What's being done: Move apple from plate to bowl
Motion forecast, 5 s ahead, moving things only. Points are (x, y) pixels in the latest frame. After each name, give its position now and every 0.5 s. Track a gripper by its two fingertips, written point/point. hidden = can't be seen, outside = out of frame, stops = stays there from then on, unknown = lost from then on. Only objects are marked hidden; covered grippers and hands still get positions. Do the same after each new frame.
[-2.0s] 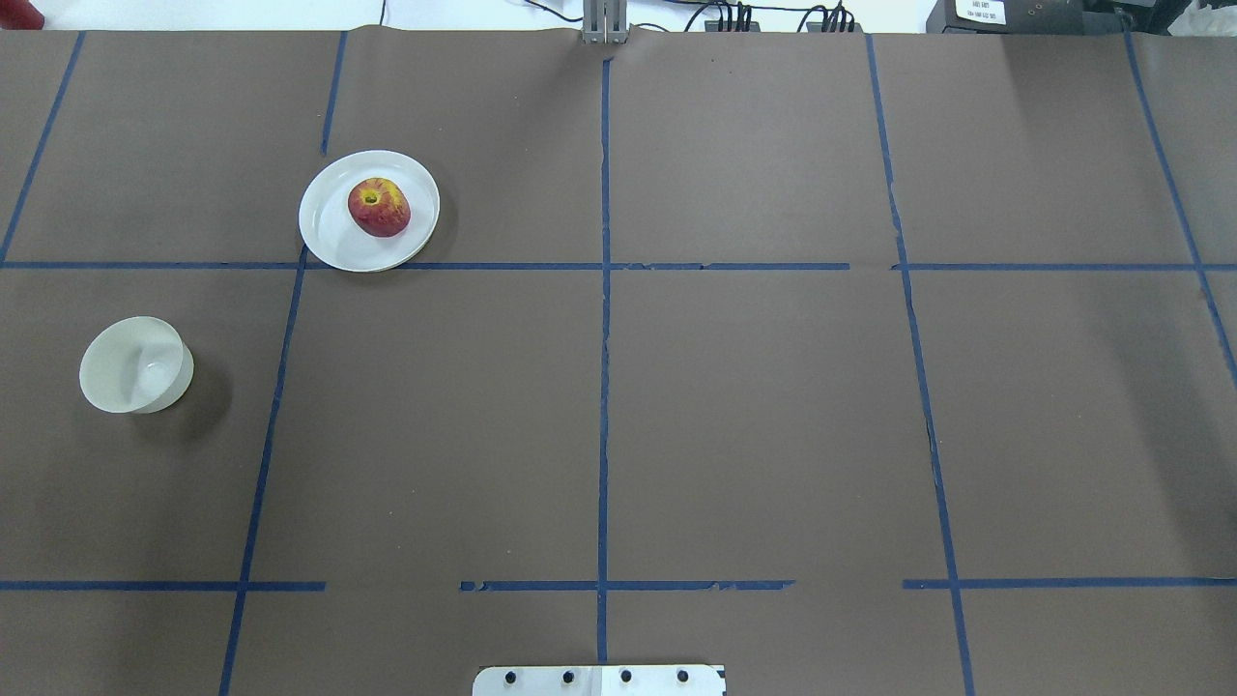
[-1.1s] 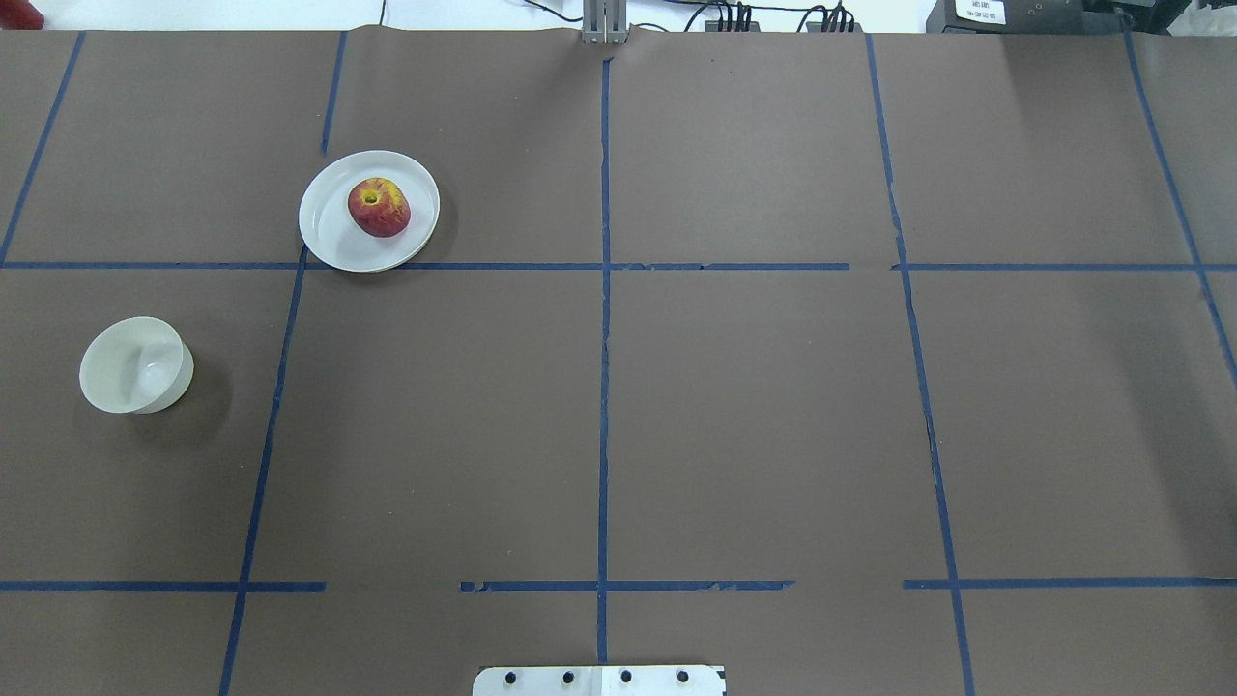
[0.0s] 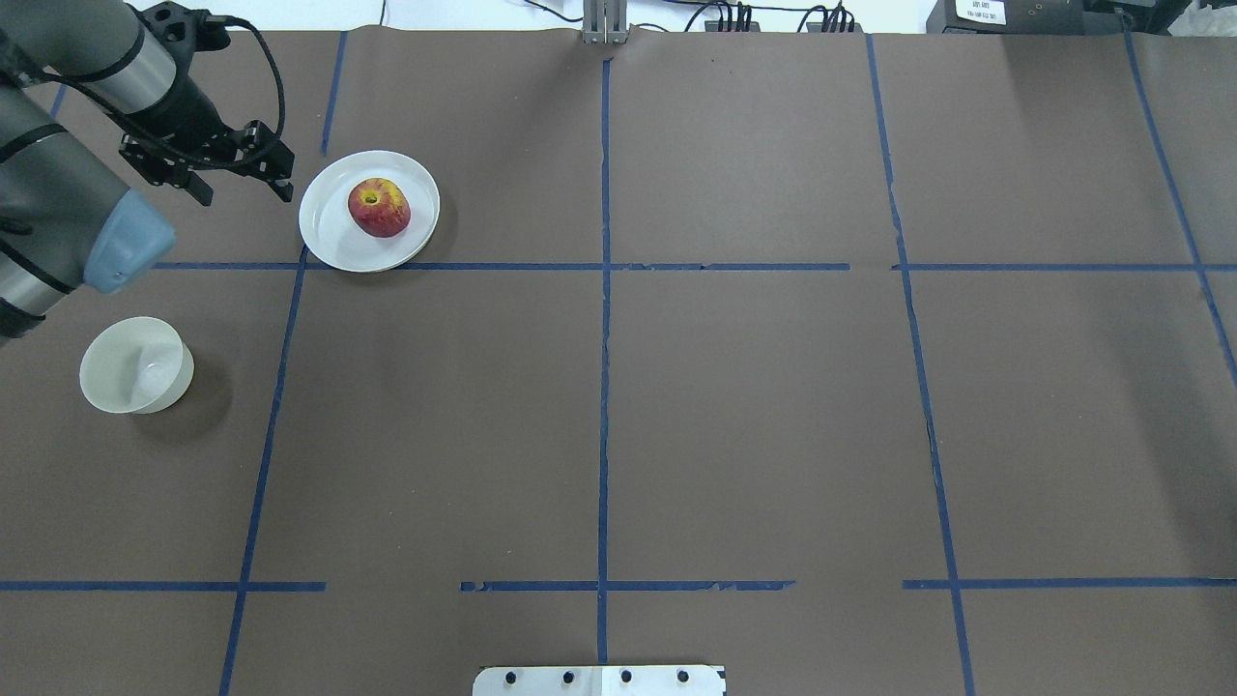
red-yellow apple: (379, 207) (379, 207) (379, 207) (379, 207) (379, 207) (337, 193) (239, 235) (102, 316) (91, 350) (116, 375) (127, 376)
robot's left gripper: (216, 198)/(290, 195) (282, 193)/(353, 188) (329, 196)/(396, 187) (345, 211)/(409, 204) (353, 217)/(412, 212) (333, 195)/(381, 189) (233, 229)/(287, 226) (78, 321)/(135, 320) (69, 371)/(124, 368) (99, 380)/(153, 377) (104, 379)/(161, 376)

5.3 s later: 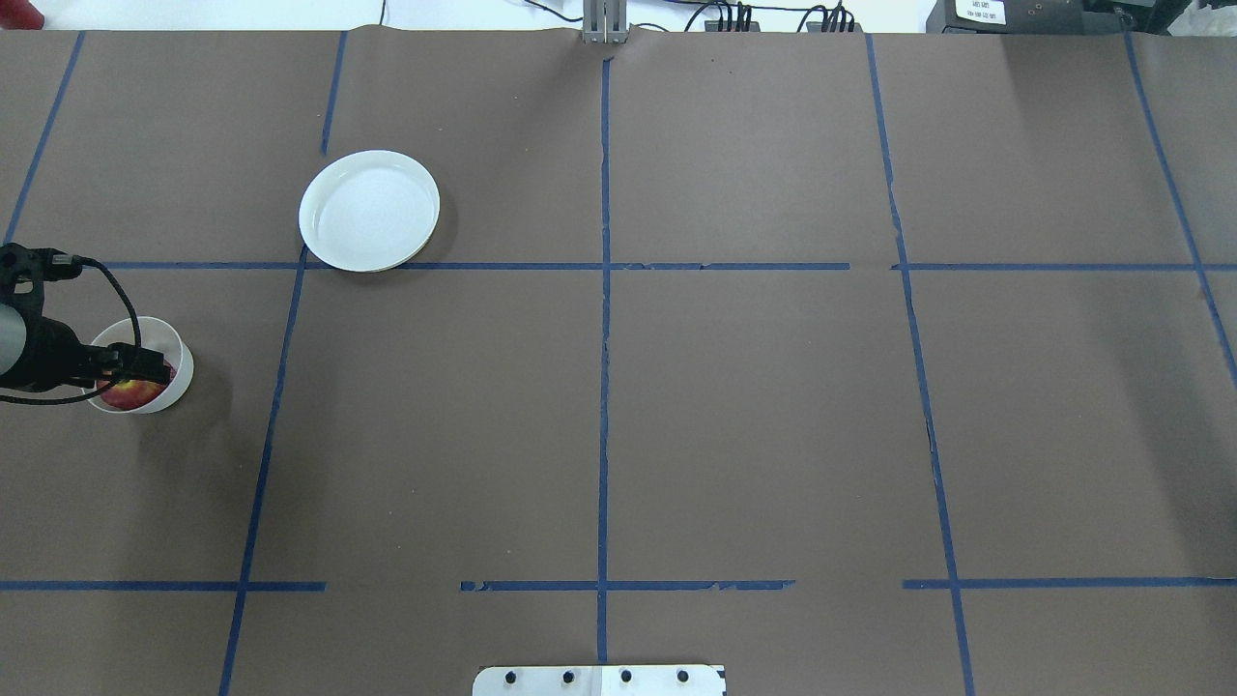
robot's left gripper: (96, 378)/(166, 375) (76, 355)/(147, 357) outside/(72, 301) outside outside outside outside stops

